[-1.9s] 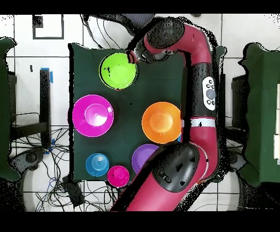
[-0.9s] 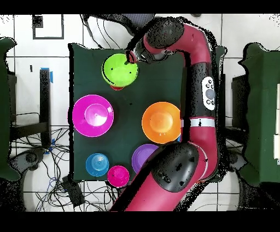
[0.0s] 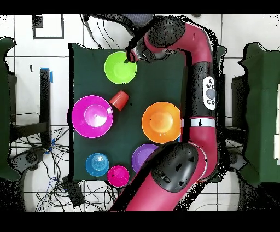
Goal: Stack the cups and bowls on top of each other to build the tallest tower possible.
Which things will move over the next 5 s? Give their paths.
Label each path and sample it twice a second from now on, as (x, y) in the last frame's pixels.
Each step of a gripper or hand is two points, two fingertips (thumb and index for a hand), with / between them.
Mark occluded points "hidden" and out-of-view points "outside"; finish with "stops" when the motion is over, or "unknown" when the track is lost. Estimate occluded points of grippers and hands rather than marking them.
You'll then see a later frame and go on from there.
small red cup: (119, 100) (126, 105) (136, 109) (140, 111) stops
gripper: (128, 61)/(135, 58) (129, 60)/(136, 57) (130, 59)/(137, 56) (131, 55)/(139, 52) (135, 57)/(142, 54) (138, 58)/(146, 55) (137, 59)/(145, 56) (139, 68)/(146, 66) (134, 78)/(141, 75) (115, 83)/(123, 81) (99, 88)/(108, 88)

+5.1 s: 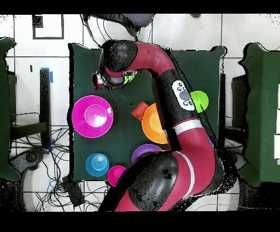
large magenta bowl: (92, 116) (92, 116) (92, 116) (93, 116) (95, 114) (98, 110) (96, 110) (91, 109) (93, 100) (97, 100) (88, 87)
gripper: (98, 90)/(107, 89) (98, 100)/(106, 98) (100, 103)/(108, 101) (103, 104)/(111, 102) (108, 106)/(116, 104) (110, 107)/(117, 105) (109, 107)/(115, 105) (105, 105)/(105, 105) (112, 105)/(112, 105) (117, 103)/(117, 103) (110, 96)/(110, 96)

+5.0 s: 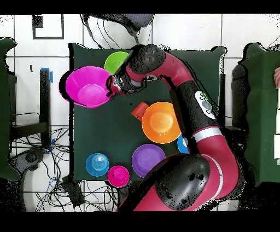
large magenta bowl: (88, 87) (78, 77) (82, 64) (94, 60) (107, 64) (119, 62) (122, 57) (122, 54) (120, 52) (118, 53) (120, 55)
human hand: (279, 87)/(276, 86) (279, 93)/(277, 97) (279, 99)/(277, 102) (279, 116)/(275, 120) (279, 118)/(277, 121) (279, 118)/(277, 122) (279, 119)/(277, 122) (278, 130)/(274, 134) (279, 139)/(273, 143) stops
gripper: (110, 95)/(110, 95) (100, 88)/(100, 88) (104, 71)/(104, 71) (114, 58)/(114, 58) (124, 52)/(124, 52) (132, 47)/(132, 47) (138, 44)/(138, 44) (137, 41)/(137, 41) (136, 39)/(136, 39) (136, 43)/(136, 43) (136, 46)/(136, 46)

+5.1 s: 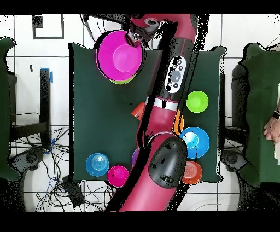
large magenta bowl: (120, 56) (120, 54) (122, 57) (120, 57) (117, 57) (114, 55) (114, 55) (115, 54) (117, 51) (119, 53) (123, 58)
gripper: (137, 46)/(137, 46) (138, 48)/(138, 48) (140, 52)/(140, 52) (140, 58)/(140, 58) (137, 58)/(137, 58) (133, 55)/(133, 55) (133, 55)/(133, 55) (134, 54)/(134, 54) (136, 50)/(136, 50) (137, 51)/(137, 51) (139, 54)/(139, 54)

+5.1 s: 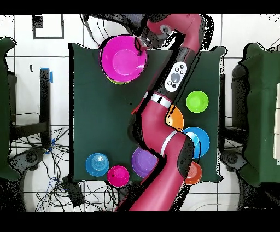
large magenta bowl: (123, 59) (123, 61) (122, 62) (121, 64) (120, 64) (117, 61) (116, 58) (117, 56) (118, 56) (119, 65) (119, 65)
human hand: outside outside (279, 123)/(276, 125) (278, 119)/(275, 123) (277, 114)/(271, 118) (278, 96)/(275, 100) (279, 86)/(277, 89) (279, 87)/(277, 91) (279, 89)/(277, 92) stops
gripper: (140, 54)/(140, 54) (141, 58)/(141, 58) (140, 65)/(140, 65) (140, 66)/(140, 66) (139, 66)/(139, 66) (135, 64)/(135, 64) (134, 60)/(134, 60) (135, 57)/(135, 57) (136, 56)/(136, 56) (133, 57)/(140, 56) (134, 58)/(140, 56)

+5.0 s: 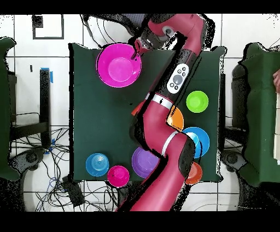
gripper: (134, 58)/(141, 56) (136, 59)/(143, 58) (142, 58)/(149, 56) (139, 58)/(146, 56) (133, 57)/(141, 57) (148, 49)/(157, 46) (146, 44)/(154, 38) (131, 67)/(139, 60) (143, 104)/(154, 99) (140, 118)/(151, 115) (131, 122)/(141, 119)

